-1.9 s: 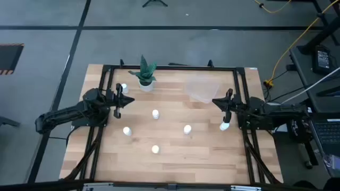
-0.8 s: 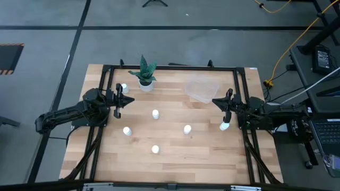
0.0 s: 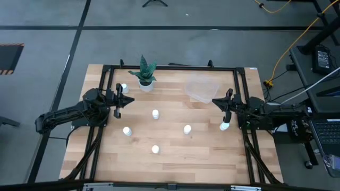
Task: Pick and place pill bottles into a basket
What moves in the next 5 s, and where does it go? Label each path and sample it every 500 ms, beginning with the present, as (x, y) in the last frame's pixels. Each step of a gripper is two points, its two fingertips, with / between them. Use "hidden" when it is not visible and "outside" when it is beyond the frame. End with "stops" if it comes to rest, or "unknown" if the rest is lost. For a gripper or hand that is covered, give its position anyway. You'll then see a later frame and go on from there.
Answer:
robot's left gripper: (135, 99)/(135, 100) (135, 99)/(135, 100) (135, 99)/(135, 100) (135, 99)/(135, 100) (135, 99)/(135, 100) (135, 99)/(135, 100) (136, 98)/(136, 98) (136, 93)/(136, 93) (135, 92)/(135, 92) (133, 94)/(133, 94) (127, 91)/(127, 91)
robot's right gripper: (212, 101)/(212, 100) (212, 101)/(212, 100) (212, 101)/(212, 100) (212, 101)/(212, 100) (212, 101)/(212, 100) (212, 101)/(212, 100) (211, 99)/(211, 99) (206, 89)/(207, 89) (204, 87)/(206, 85) stops

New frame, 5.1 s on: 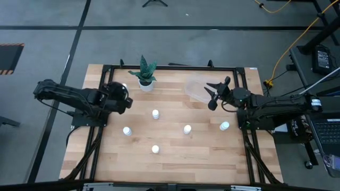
robot's left gripper: (125, 89)/(125, 89) (120, 89)/(122, 89) (118, 93)/(125, 95) (119, 95)/(127, 97) (122, 96)/(129, 97) (122, 95)/(130, 96) (123, 97)/(130, 98) (123, 97)/(130, 97) (122, 95)/(130, 96) (122, 92)/(130, 92) (123, 90)/(131, 91)

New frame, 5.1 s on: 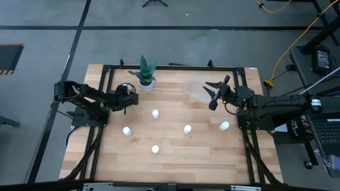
white pill bottle: (125, 89) (126, 89) (127, 90) (131, 95) (137, 98) (144, 101) (153, 103) (164, 104) (173, 103) (175, 101) (175, 101)
robot's left gripper: (123, 90)/(131, 91) (124, 90)/(129, 91) (125, 91)/(130, 92) (131, 96)/(135, 98) (138, 99)/(141, 103) (145, 103)/(147, 108) (152, 100)/(153, 106) (165, 105)/(165, 111) (173, 100)/(173, 106) (176, 99)/(175, 105) (176, 99)/(175, 105)
robot's right gripper: (203, 87)/(205, 83) (203, 87)/(205, 83) (203, 87)/(205, 83) (203, 87)/(205, 84) (203, 87)/(205, 83) (203, 87)/(205, 83) (200, 94)/(201, 90) (195, 97)/(196, 93) (190, 102)/(191, 97) (182, 105)/(184, 93) (179, 105)/(180, 93)

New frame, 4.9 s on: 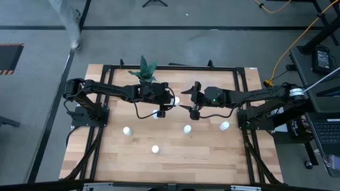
white pill bottle: (175, 101) (175, 101) (176, 101) (176, 101) (177, 101) (180, 100) (187, 96) (196, 82) stops
robot's left gripper: (176, 99)/(175, 105) (176, 99)/(175, 105) (176, 99)/(175, 105) (177, 100)/(176, 106) (177, 100)/(176, 106) (171, 97)/(171, 104) (165, 104)/(165, 105) (163, 100)/(163, 100) stops
robot's right gripper: (179, 105)/(181, 93) (175, 107)/(176, 95) (175, 106)/(176, 96) (175, 105)/(176, 97) (175, 104)/(176, 98) (179, 102)/(180, 97) (185, 100)/(186, 95) (194, 81)/(198, 77) (195, 77)/(198, 73) (192, 80)/(194, 76) (195, 80)/(198, 77)

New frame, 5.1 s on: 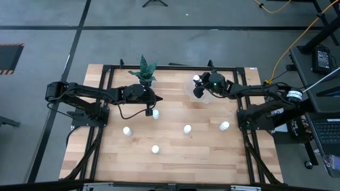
robot's right gripper: (194, 80)/(197, 77) (192, 81)/(195, 78) (192, 81)/(195, 78) (192, 80)/(195, 77) (192, 79)/(195, 77) (191, 80)/(198, 75) (192, 79)/(197, 75) (194, 77)/(199, 72) (195, 73)/(200, 68) (200, 86)/(203, 80) (206, 103)/(207, 103)

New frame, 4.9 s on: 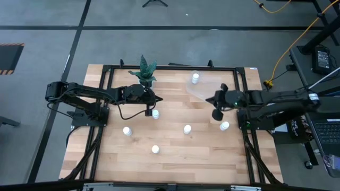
robot's right gripper: (206, 101)/(206, 101) (214, 108)/(214, 108) (226, 114)/(226, 114) (234, 122)/(234, 122) (239, 125)/(239, 125) (237, 124)/(237, 124) (237, 124)/(237, 123) (234, 127)/(238, 121) (230, 128)/(236, 121) (225, 129)/(232, 122) (223, 129)/(230, 122)

